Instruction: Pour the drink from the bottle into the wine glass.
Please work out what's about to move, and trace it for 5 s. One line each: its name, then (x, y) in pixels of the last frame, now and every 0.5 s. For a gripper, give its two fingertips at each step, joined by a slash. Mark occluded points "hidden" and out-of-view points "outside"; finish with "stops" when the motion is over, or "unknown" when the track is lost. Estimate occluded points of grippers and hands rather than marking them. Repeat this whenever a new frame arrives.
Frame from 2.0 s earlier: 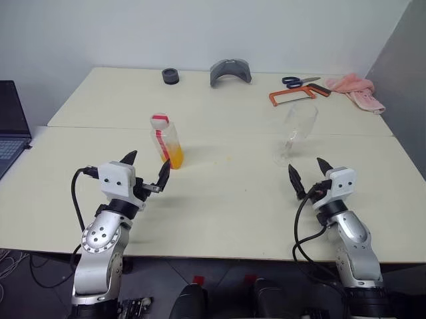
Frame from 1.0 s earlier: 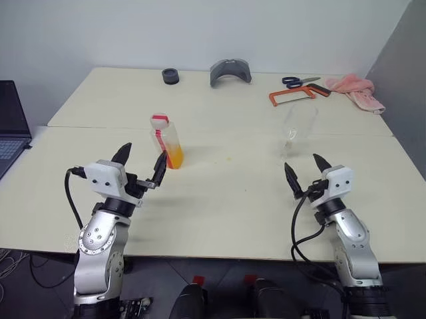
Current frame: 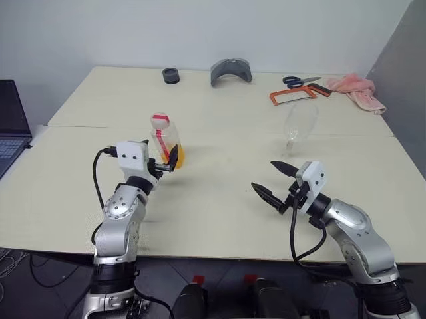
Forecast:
clear bottle of orange drink: (168, 144) (168, 144) (168, 143) (168, 143) (191, 151) (217, 161) (244, 171) (245, 172) (247, 182) (248, 173) (249, 171)
bottle cap with red stripe: (160, 120) (160, 120) (160, 120) (161, 120) (187, 128) (217, 138) (246, 149) (248, 150) (252, 161) (252, 151) (253, 150)
left gripper: (147, 140)/(177, 144) (151, 129)/(180, 132) (154, 125)/(181, 127) (156, 124)/(182, 126) (186, 132)/(204, 138) (221, 143)/(234, 153) (256, 154)/(264, 169) (257, 154)/(265, 169) (260, 166)/(267, 183) (260, 156)/(268, 171) (261, 156)/(269, 171)
right gripper: (251, 183)/(270, 161) (246, 184)/(265, 162) (243, 183)/(260, 160) (242, 185)/(258, 161) (239, 176)/(257, 153) (235, 166)/(255, 143) (231, 156)/(253, 133) (233, 154)/(246, 140) (243, 175)/(242, 154) (234, 162)/(258, 136) (237, 153)/(256, 137)

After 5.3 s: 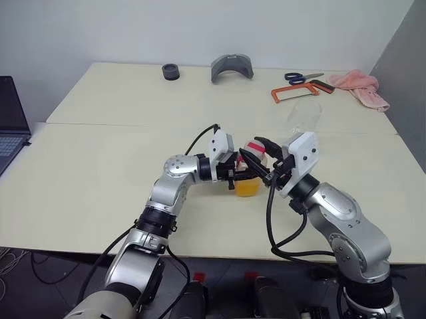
bottle cap with red stripe: (254, 149) (254, 158) (256, 152) (258, 149) (258, 151) (255, 157) (254, 154) (255, 150) (255, 151) (253, 150) (250, 148)
left gripper: (262, 156)/(270, 171) (264, 164)/(270, 181) (263, 156)/(271, 172) (264, 154)/(273, 168) (264, 157)/(273, 172) (264, 163)/(270, 179) (263, 160)/(270, 177) (262, 157)/(269, 173) (262, 158)/(269, 174) (259, 157)/(266, 174) (255, 156)/(261, 173)
right gripper: (239, 148)/(254, 138) (241, 167)/(245, 148) (241, 162)/(262, 139) (243, 151)/(268, 135) (243, 154)/(261, 139) (242, 165)/(248, 146) (239, 160)/(252, 137) (237, 154)/(259, 126) (251, 156)/(273, 129) (246, 159)/(267, 132) (238, 153)/(261, 127)

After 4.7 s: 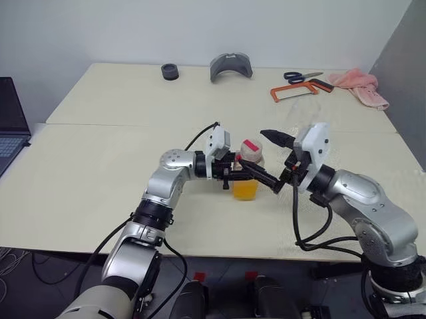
right gripper: (238, 159)/(260, 132) (241, 153)/(264, 128) (247, 154)/(270, 129) (248, 155)/(270, 129) (248, 161)/(268, 135) (247, 158)/(265, 134) (243, 154)/(258, 132) (241, 154)/(255, 138) (245, 150)/(260, 136) (237, 156)/(253, 136) (236, 154)/(253, 133)

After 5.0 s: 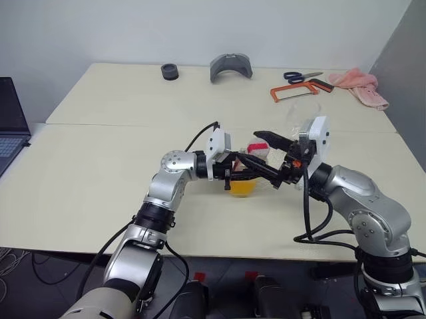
clear bottle of orange drink: (248, 169) (248, 169) (249, 170) (248, 166) (240, 159) (171, 124) (131, 137) (129, 138) stops
bottle cap with red stripe: (258, 148) (259, 147) (265, 136) (309, 168) (331, 202) hidden (335, 205) hidden hidden (331, 203) hidden
left gripper: (261, 156)/(268, 173) (261, 156)/(268, 173) (262, 157)/(269, 173) (259, 150)/(268, 165) (248, 142)/(259, 156) (160, 108)/(184, 110) (116, 120)/(138, 120) (120, 128)/(152, 129) (113, 145)/(144, 146) (122, 169)/(151, 176) (169, 158)/(190, 176)
right gripper: (236, 154)/(253, 133) (242, 147)/(252, 134) (248, 134)/(258, 122) (293, 163)/(304, 155) (311, 194)/(336, 189) (252, 182)/(270, 158) (196, 175)/(213, 152) (195, 179)/(211, 155) (206, 190)/(222, 166) (244, 188)/(264, 173) (266, 161)/(294, 155)

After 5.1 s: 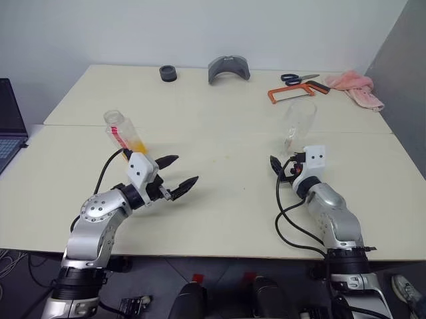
clear bottle of orange drink: (126, 138) (125, 139) (123, 139) (124, 139) (123, 140) (123, 140) (124, 140) (125, 139) (127, 139) (128, 138) (140, 132)
clear wine glass: (295, 130) (294, 130) (279, 130) (221, 138) (213, 144) (215, 144) (216, 144) (216, 144) (218, 144) stops
left gripper: (178, 156)/(198, 176) (185, 150)/(204, 172) (182, 147)/(201, 169) (156, 144)/(178, 164) (156, 136)/(179, 156) (156, 126)/(180, 148) (150, 143)/(176, 159) (134, 166)/(163, 173) (114, 149)/(145, 154) (104, 132)/(135, 135) (125, 120)/(150, 123)
right gripper: (270, 156)/(300, 152) (275, 147)/(294, 144) (265, 142)/(274, 140) (211, 153)/(222, 148) (204, 158)/(224, 148) (204, 164)/(226, 150) (218, 183)/(234, 163) (233, 199)/(247, 172) (230, 195)/(245, 168) (227, 192)/(243, 164) (234, 182)/(251, 155)

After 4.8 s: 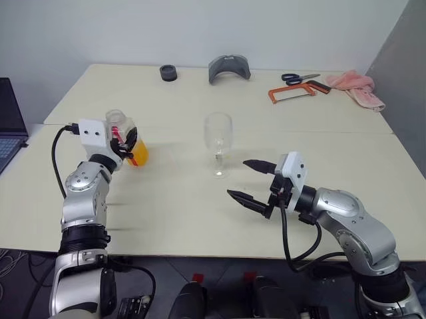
clear bottle of orange drink: (128, 138) (159, 124) (178, 100) (186, 97) (194, 94) (199, 91) (195, 87) (192, 82) (189, 76) (187, 72) (186, 68)
left gripper: (111, 124)/(136, 127) (147, 113)/(170, 117) (181, 82)/(195, 100) (192, 83)/(200, 101) (203, 83)/(205, 101) (211, 81)/(209, 100) (210, 78)/(208, 96) (208, 75)/(206, 93) (205, 70)/(204, 88) (204, 66)/(202, 85) (203, 62)/(201, 81)
right gripper: (227, 190)/(242, 162) (244, 169)/(264, 144) (252, 161)/(272, 137) (252, 160)/(273, 136) (253, 160)/(273, 135) (252, 160)/(272, 134) (250, 160)/(270, 135) (248, 161)/(268, 136) (244, 162)/(264, 137) (241, 163)/(261, 138) (240, 163)/(260, 138)

